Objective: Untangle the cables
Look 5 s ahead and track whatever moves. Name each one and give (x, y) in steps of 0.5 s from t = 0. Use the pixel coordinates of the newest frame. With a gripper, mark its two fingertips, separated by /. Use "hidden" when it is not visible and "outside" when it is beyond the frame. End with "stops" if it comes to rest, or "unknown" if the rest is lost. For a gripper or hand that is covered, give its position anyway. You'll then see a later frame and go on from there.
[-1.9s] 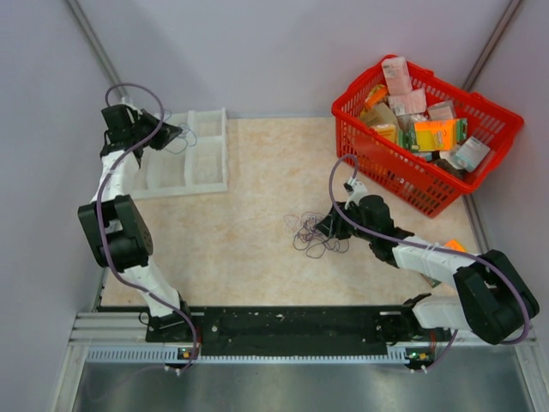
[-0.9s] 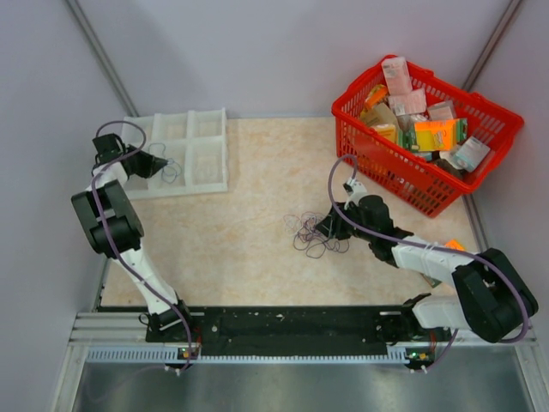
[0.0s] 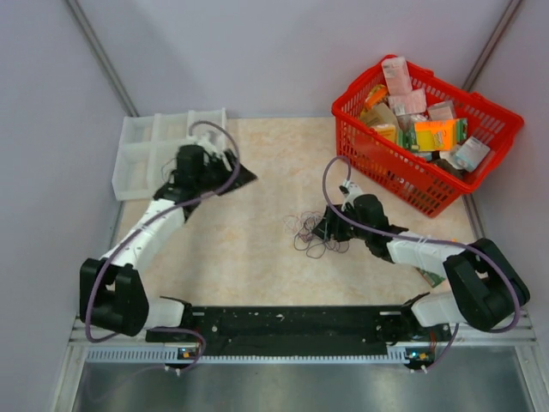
white cable: (305, 228) (305, 228) (305, 228) (289, 215) (207, 195) (197, 189) (214, 184) (192, 171) (149, 192) (134, 199) (118, 205)
pink cable: (306, 230) (306, 230) (306, 230) (304, 229) (273, 249) (268, 247) (270, 237) (267, 225) (296, 217) (303, 217) (295, 225)
robot's left gripper: (240, 183)/(254, 177) (279, 228)/(288, 229) (289, 227)/(289, 227) (284, 202)/(284, 202) (157, 151)/(157, 151) (172, 161)/(172, 161) (192, 153)/(192, 153) (168, 143)/(168, 143) (45, 174)/(45, 174) (101, 145)/(101, 145) outside
robot's right gripper: (313, 231)/(326, 229) (315, 232)/(323, 231) (314, 235)/(323, 234) (320, 232)/(320, 232) (331, 229)/(331, 229) (326, 228)/(337, 228) (284, 244)/(297, 228) (274, 229)/(282, 223) (334, 214)/(334, 214) (346, 217)/(354, 219) (345, 216)/(360, 219)

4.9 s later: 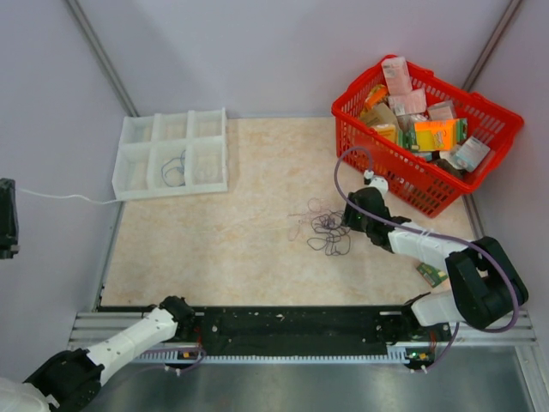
white cable: (120, 206) (107, 201) (152, 142) (138, 142) (168, 158) (180, 177) (159, 184) (138, 191) (158, 205) (191, 215) (195, 218)
pink cable: (310, 218) (202, 274) (202, 284) (227, 296) (232, 306) (240, 297) (273, 257) (306, 218) (311, 221) (307, 236) (307, 237)
robot's left gripper: (10, 175)/(10, 175) (83, 168)/(83, 168) (146, 117)/(146, 117) (124, 108)/(124, 108) (149, 113)/(149, 113) (158, 115)/(158, 115) (159, 118)/(159, 118) (60, 155)/(60, 155) (165, 180)/(165, 180) (170, 192)/(170, 192) (173, 193)/(173, 193)
robot's right gripper: (344, 216)/(359, 219) (336, 217)/(357, 220) (290, 223)/(306, 213) (258, 239)/(268, 234) (238, 280)/(248, 280) (222, 281)/(234, 285) (234, 273)/(234, 273) (306, 190)/(306, 190) (315, 223)/(318, 223) (308, 219)/(312, 219) (304, 223)/(313, 224)

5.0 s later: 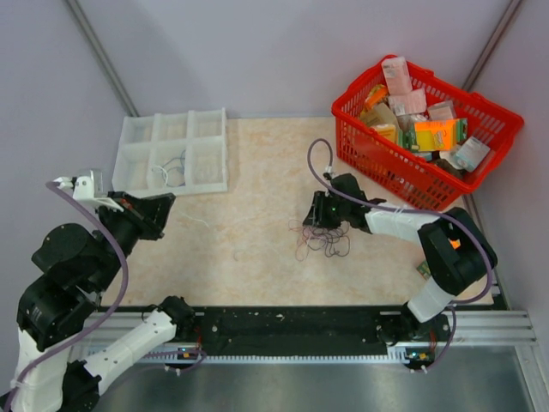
white cable: (196, 218) (153, 223) (144, 216) (154, 215) (237, 232) (163, 235) (170, 242) (211, 242) (268, 244) (299, 247) (302, 246)
pink cable: (307, 237) (310, 228) (293, 238) (295, 233) (363, 194) (351, 191) (375, 203) (370, 198) (357, 198) (352, 198) (353, 200)
robot's left gripper: (174, 193)/(174, 193) (113, 188)/(113, 188) (86, 189)/(86, 189) (130, 185)/(130, 185) (186, 224)/(186, 224) (79, 232)/(79, 232) (60, 222)/(60, 222) (205, 214)/(205, 214) (279, 237)/(279, 237) (302, 246)/(309, 249) (304, 246)/(310, 248)
robot's right gripper: (304, 224)/(311, 224) (325, 207)/(325, 207) (343, 194)/(343, 194) (361, 156)/(361, 156) (428, 73)/(428, 73) (475, 68)/(475, 68) (489, 92)/(489, 92) (391, 144)/(391, 144) (368, 171)/(368, 171) (367, 175)/(367, 175) (368, 176)/(368, 176)

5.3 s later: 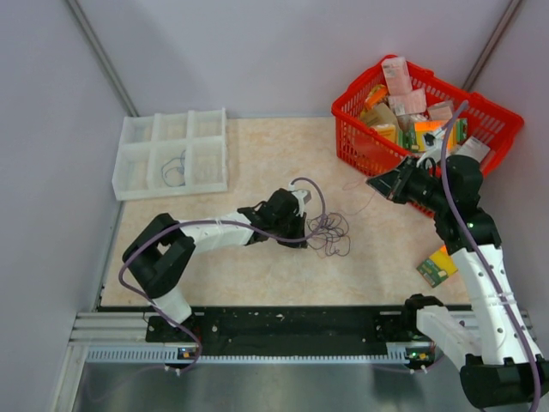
white cable: (302, 244) (248, 240) (201, 236) (203, 225) (204, 213) (201, 193) (198, 174) (202, 169) (207, 173) (208, 173) (212, 173)
pink cable: (354, 202) (327, 199) (307, 199) (342, 223) (372, 245) (367, 255) (363, 264) (361, 268) stops
robot's left gripper: (306, 246)/(306, 246) (237, 209)/(237, 209) (190, 205)/(190, 205) (133, 217)/(133, 217) (195, 177)/(195, 177) (196, 127)/(196, 127) (198, 138)/(198, 138) (205, 159)/(205, 159) (209, 169)/(216, 164) (202, 174)/(222, 166) (233, 181)/(252, 181)
robot's right gripper: (368, 180)/(368, 180) (407, 181)/(407, 181) (419, 190)/(419, 190) (399, 188)/(399, 188) (360, 190)/(360, 190) (345, 203)/(345, 203) (344, 203)/(344, 203) (343, 202)/(343, 202) (341, 205)/(341, 205) stops

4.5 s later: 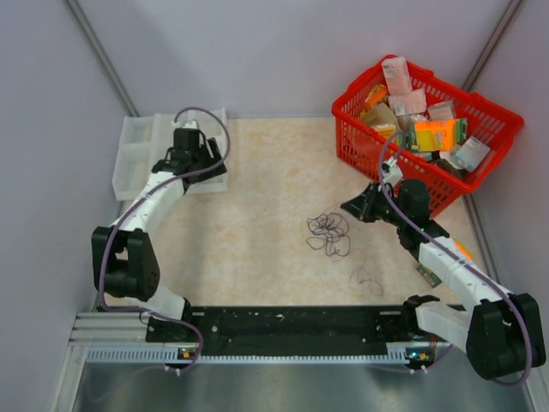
pink cable: (361, 268) (361, 268) (361, 268) (361, 268) (361, 268) (361, 268) (353, 266) (347, 264) (346, 264) (291, 243) (268, 233)
robot's left gripper: (205, 175)/(224, 168) (233, 180)/(252, 181) (235, 182)/(246, 182) (241, 187)/(241, 187) (219, 156)/(219, 156) (213, 164)/(220, 159) (231, 187)/(242, 183) (280, 241)/(299, 249) (295, 233)/(295, 233) (258, 208)/(258, 208) (248, 173)/(248, 173)
robot's right gripper: (341, 205)/(341, 205) (339, 207)/(339, 207) (339, 207)/(339, 207) (339, 208)/(339, 208) (339, 208)/(339, 208) (339, 208)/(339, 208) (318, 219)/(318, 219) (285, 220)/(285, 220) (291, 217)/(291, 218) (305, 212)/(317, 211) (305, 224)/(310, 224)

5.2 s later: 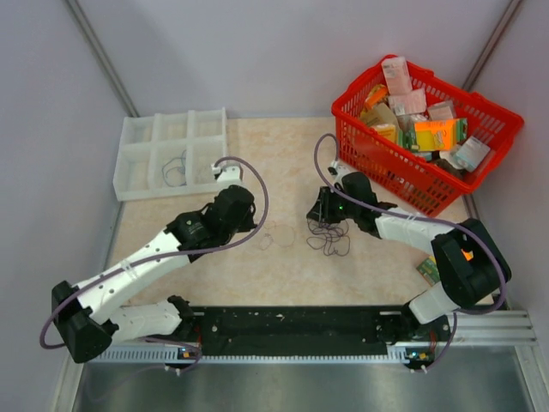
pink cable: (275, 234) (267, 236) (259, 238) (255, 239) (251, 236) (223, 218) (171, 183) (148, 165) (139, 164) (138, 173) hidden
robot's left gripper: (251, 214)/(251, 214) (259, 234)/(268, 234) (246, 229)/(275, 233) (232, 224)/(259, 230) (234, 228)/(251, 232) (210, 206)/(210, 206) (161, 189)/(161, 189) (133, 163)/(133, 163) (135, 164)/(135, 164) (133, 185)/(129, 169) (189, 167)/(196, 154)

